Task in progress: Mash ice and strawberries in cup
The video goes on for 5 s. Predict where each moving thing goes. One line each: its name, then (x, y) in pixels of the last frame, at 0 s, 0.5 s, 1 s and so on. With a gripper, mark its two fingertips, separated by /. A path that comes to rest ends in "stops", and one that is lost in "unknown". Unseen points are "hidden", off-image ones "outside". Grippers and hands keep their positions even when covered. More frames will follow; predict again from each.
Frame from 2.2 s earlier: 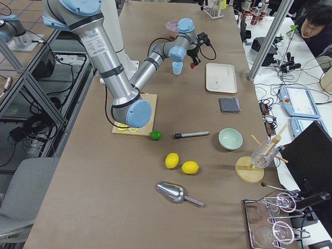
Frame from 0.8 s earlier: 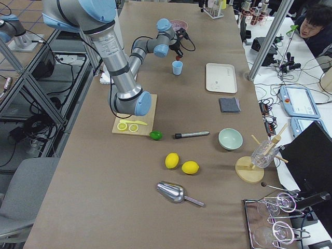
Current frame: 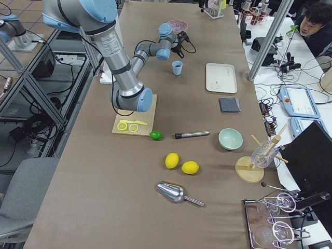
robot's left gripper: (207, 9)/(203, 13) (208, 9)/(204, 14) (208, 9)/(204, 14) (211, 5)/(207, 9) outside outside outside outside stops
robot's right gripper: (182, 58)/(183, 58) (183, 58)/(183, 59) (186, 58)/(191, 64) (195, 69)/(200, 76) (199, 84)/(203, 95) (200, 103)/(202, 116) (198, 114)/(199, 126) (202, 118)/(203, 131) (204, 120)/(205, 133) (205, 123)/(206, 135) (205, 125)/(206, 137)

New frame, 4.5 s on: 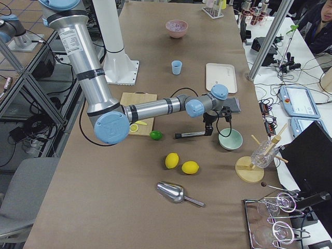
steel muddler with black tip: (192, 135) (192, 135) (192, 135) (192, 135) (192, 135) (197, 131) (201, 127) (205, 106) (208, 87) (209, 73) (206, 60)
robot's left gripper: outside outside outside outside outside outside outside outside outside outside/(207, 0) outside/(205, 1)
robot's right gripper: (205, 123)/(206, 135) (205, 124)/(206, 136) (203, 127)/(204, 138) (200, 129)/(202, 138) (200, 132)/(202, 137) (202, 132)/(203, 136) (210, 125)/(211, 129) (217, 104)/(218, 108) (217, 77)/(219, 81) (218, 63)/(221, 67) (212, 52)/(214, 55)

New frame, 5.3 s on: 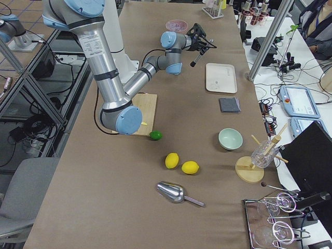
steel muddler with black tip: (202, 53) (195, 51) (189, 50) (183, 49) (182, 51) (181, 52) (180, 54) stops
robot's right gripper: (207, 45)/(209, 49) (197, 39)/(199, 42) (191, 41)/(193, 44) (186, 42)/(188, 45) (184, 44)/(186, 47) (183, 45)/(184, 48) stops

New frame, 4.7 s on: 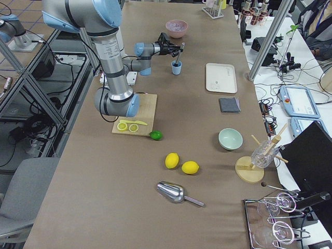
steel muddler with black tip: (179, 56) (180, 54) (180, 53) (181, 52) (181, 53) (181, 53) (187, 56) (195, 60) (203, 66) (205, 82) (206, 99)
robot's right gripper: (182, 48)/(183, 51) (182, 44)/(184, 46) (182, 43)/(184, 45) (182, 46)/(184, 48) (182, 48)/(183, 50) (182, 48)/(183, 50) (187, 42)/(189, 45) (196, 45)/(199, 47) (209, 59)/(211, 62) (216, 82)/(218, 85) (218, 98)/(219, 102)

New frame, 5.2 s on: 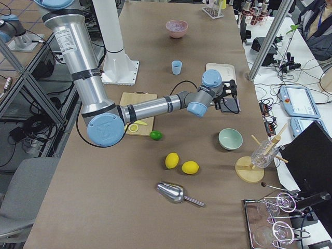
steel muddler with black tip: (207, 105) (202, 118) (197, 123) (191, 126) (189, 127) stops
robot's left gripper: outside/(208, 5) (213, 2)/(208, 8) (214, 2)/(210, 8) (216, 1)/(211, 7) (216, 0)/(211, 7) (216, 1)/(211, 7) (215, 2)/(210, 8) (214, 3)/(209, 9) outside/(209, 3) outside outside
robot's right gripper: (217, 101)/(218, 105) (213, 115)/(213, 120) (205, 123)/(206, 127) (200, 124)/(201, 128) (198, 125)/(198, 129) (198, 122)/(199, 133) (205, 119)/(206, 133) (212, 116)/(212, 132) (216, 116)/(216, 131) (215, 119)/(215, 134) (211, 123)/(213, 138)

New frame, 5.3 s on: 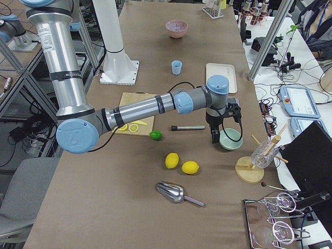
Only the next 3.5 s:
robot's right gripper: (212, 128)/(214, 143) (212, 129)/(217, 143) (208, 131)/(212, 146) (207, 132)/(210, 147) (206, 130)/(209, 145) (205, 129)/(208, 143) stops

